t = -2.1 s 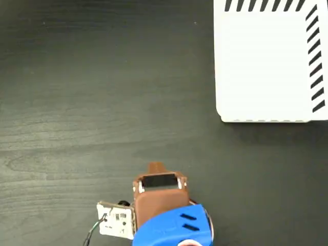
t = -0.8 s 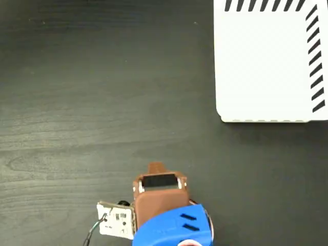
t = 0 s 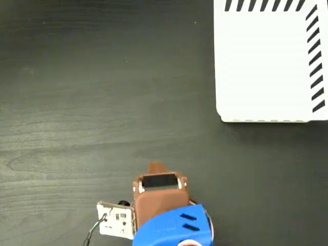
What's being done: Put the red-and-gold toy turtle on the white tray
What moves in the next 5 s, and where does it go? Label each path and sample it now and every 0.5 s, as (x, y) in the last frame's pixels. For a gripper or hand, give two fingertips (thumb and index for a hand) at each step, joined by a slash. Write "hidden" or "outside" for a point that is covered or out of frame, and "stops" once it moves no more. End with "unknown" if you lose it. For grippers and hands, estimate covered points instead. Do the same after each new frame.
red-and-gold toy turtle: hidden hidden hidden hidden hidden hidden (202, 59) (220, 66) (233, 73) stops
white slotted plastic tray: (273, 58) (273, 58) (273, 58) (273, 58) (273, 58) (182, 57) (89, 60) (65, 65) stops
human hand: outside outside outside outside outside outside (177, 64)/(174, 19) (193, 88)/(204, 23) outside outside outside

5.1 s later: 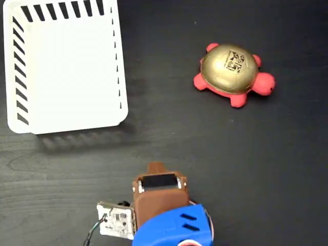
red-and-gold toy turtle: (233, 73) (233, 73) (233, 73) (233, 73) (233, 73) (233, 73) (233, 73) (233, 73) (232, 70) (196, 42) (87, 40)
brown robot gripper: (155, 162)/(156, 167) (155, 162)/(156, 167) (173, 150)/(172, 154) (210, 107)/(208, 117) (235, 66)/(229, 96) (239, 46)/(229, 96) (236, 43)/(227, 93) (235, 45)/(227, 93) (233, 43)/(226, 90) (192, 14)/(192, 64) (75, 14)/(88, 62)

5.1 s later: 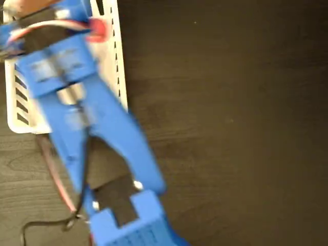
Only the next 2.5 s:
red-and-gold toy turtle: (57, 39) (53, 50) (69, 51) stops
brown robot gripper: (44, 14)/(61, 61) (39, 25)/(58, 72) (41, 1)/(57, 78) (61, 38)/(70, 62) (125, 53)/(127, 59) (152, 131)/(153, 136)

